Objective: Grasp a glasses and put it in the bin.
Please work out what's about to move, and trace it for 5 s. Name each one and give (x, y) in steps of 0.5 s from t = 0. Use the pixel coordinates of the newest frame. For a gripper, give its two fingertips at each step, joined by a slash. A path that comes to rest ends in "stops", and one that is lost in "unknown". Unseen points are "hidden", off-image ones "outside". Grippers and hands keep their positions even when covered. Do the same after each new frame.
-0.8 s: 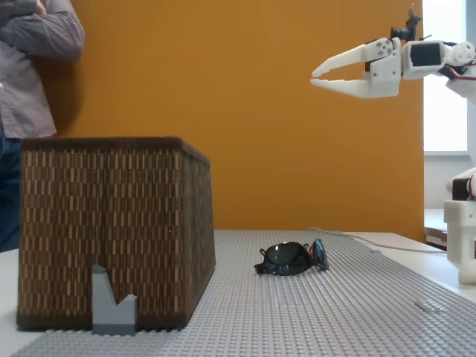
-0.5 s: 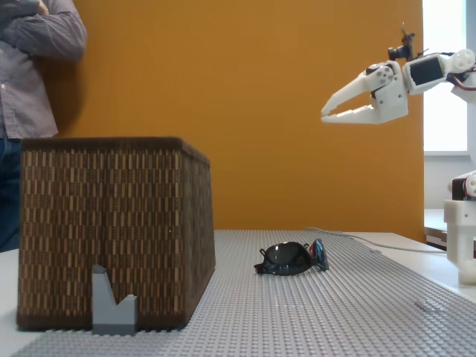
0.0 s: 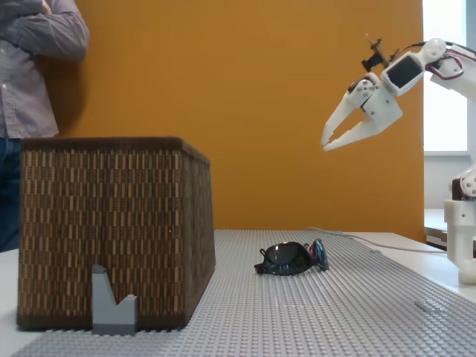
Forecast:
black sunglasses: (292, 257) (292, 257) (292, 257) (292, 257) (306, 257) (271, 178) (238, 122) (195, 137) hidden hidden hidden
white robot gripper: (323, 144)/(324, 150) (315, 183)/(332, 191) (308, 222)/(339, 233) (309, 237)/(342, 248) (329, 246)/(338, 254) (305, 177)/(309, 183) (274, 127)/(277, 132) (228, 140)/(232, 145) (233, 122)/(236, 128) (251, 94)/(254, 101) (269, 66)/(271, 73)

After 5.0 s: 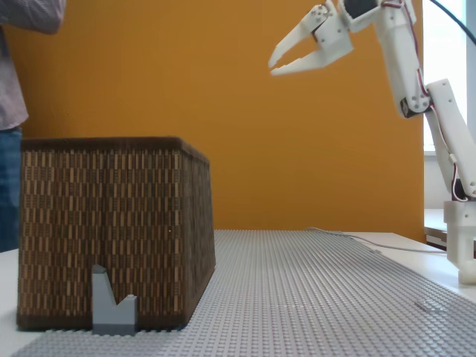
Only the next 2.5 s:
white robot gripper: (269, 66)/(271, 73) (320, 31)/(321, 36) (343, 41)/(343, 46) (339, 71)/(338, 77) (337, 76)/(337, 82) (335, 81)/(335, 87)

